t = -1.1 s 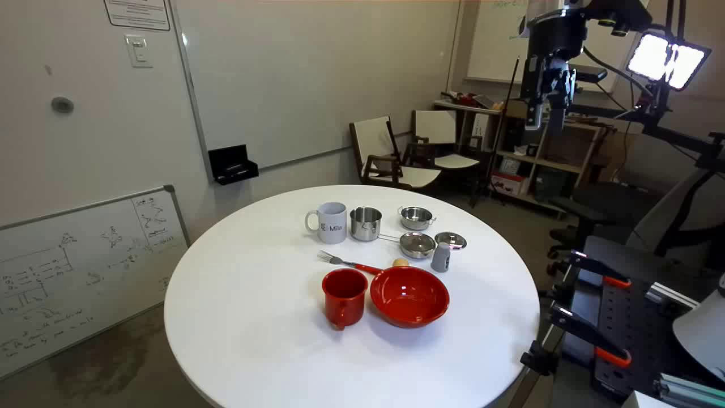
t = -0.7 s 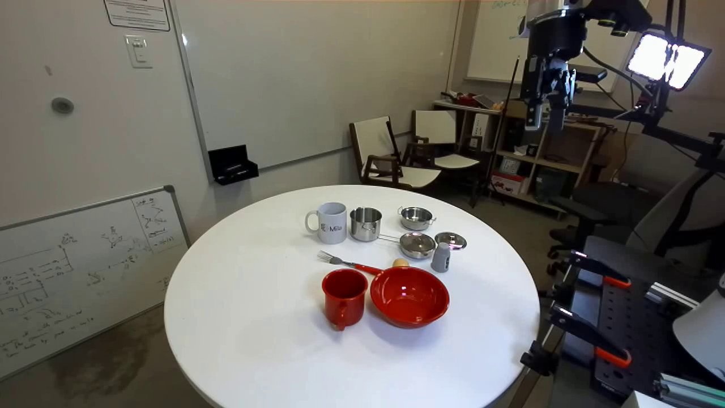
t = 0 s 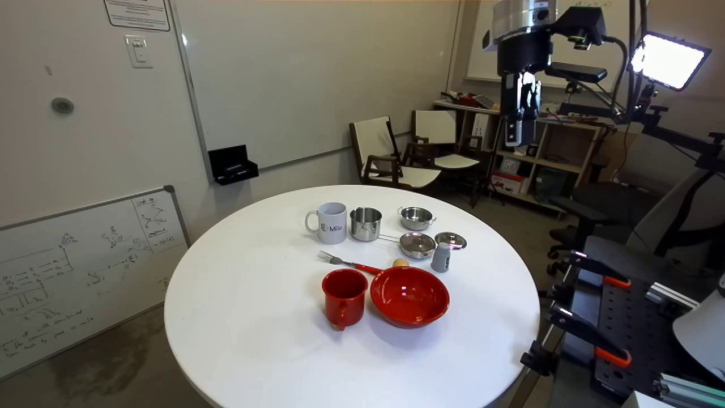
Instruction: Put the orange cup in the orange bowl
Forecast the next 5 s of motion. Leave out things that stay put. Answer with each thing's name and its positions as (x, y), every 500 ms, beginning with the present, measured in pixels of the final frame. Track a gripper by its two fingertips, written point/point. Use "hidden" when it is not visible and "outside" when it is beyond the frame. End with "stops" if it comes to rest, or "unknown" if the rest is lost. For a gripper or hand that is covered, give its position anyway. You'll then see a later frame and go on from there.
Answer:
gripper: (526, 142)/(513, 146) (460, 157)/(448, 166) (422, 175)/(414, 188) (418, 176)/(409, 189) (387, 197)/(376, 213) (358, 221)/(345, 238) (350, 242)/(334, 259) (355, 254)/(338, 271) (359, 263)/(341, 280) (357, 272)/(346, 284) (350, 275)/(349, 277)

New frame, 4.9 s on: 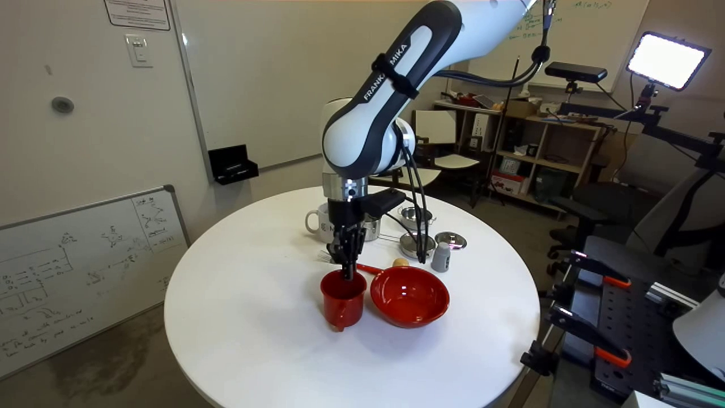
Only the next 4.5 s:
red-orange cup: (343, 299) (338, 295) (331, 277) (349, 256) (367, 259) (384, 269) (401, 279) (399, 290) (399, 298) (399, 300)
gripper: (352, 276)/(349, 279) (349, 274)/(348, 275) (341, 259)/(340, 260) (361, 239)/(359, 240) (391, 227)/(389, 228) (420, 238)/(419, 239) (417, 264)/(415, 264) (415, 277)/(414, 277) (415, 280)/(408, 281) (421, 272)/(398, 276)

